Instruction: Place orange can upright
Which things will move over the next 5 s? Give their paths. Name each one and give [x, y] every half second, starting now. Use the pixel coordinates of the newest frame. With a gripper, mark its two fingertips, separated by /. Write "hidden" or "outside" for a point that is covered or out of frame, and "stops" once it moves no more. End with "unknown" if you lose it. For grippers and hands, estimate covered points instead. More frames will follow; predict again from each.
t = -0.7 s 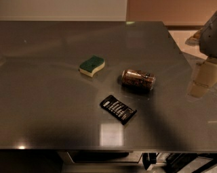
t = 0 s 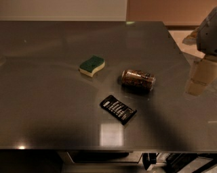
orange can: [138, 80] [138, 80] [138, 80] [138, 80] [138, 80] [139, 80] [140, 80] [138, 72] [135, 65] [136, 59] [138, 55]
robot gripper: [189, 97]/[184, 42] [170, 93]/[166, 45] [154, 93]/[152, 49] [139, 94]/[141, 55] [131, 95]/[135, 58] [128, 93]/[132, 61] [129, 86]/[132, 69] [127, 76]/[130, 60] [126, 67]/[129, 52] [128, 60]/[130, 46] [132, 55]/[134, 42]

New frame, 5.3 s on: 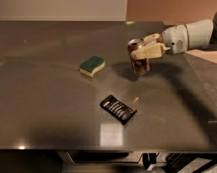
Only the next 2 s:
orange can: [139, 56] [140, 62] [139, 66] [137, 67] [138, 69]
robot gripper: [134, 55]/[137, 42] [135, 61]/[139, 47] [135, 65]/[139, 52] [134, 67]/[138, 54] [135, 68]/[139, 56]

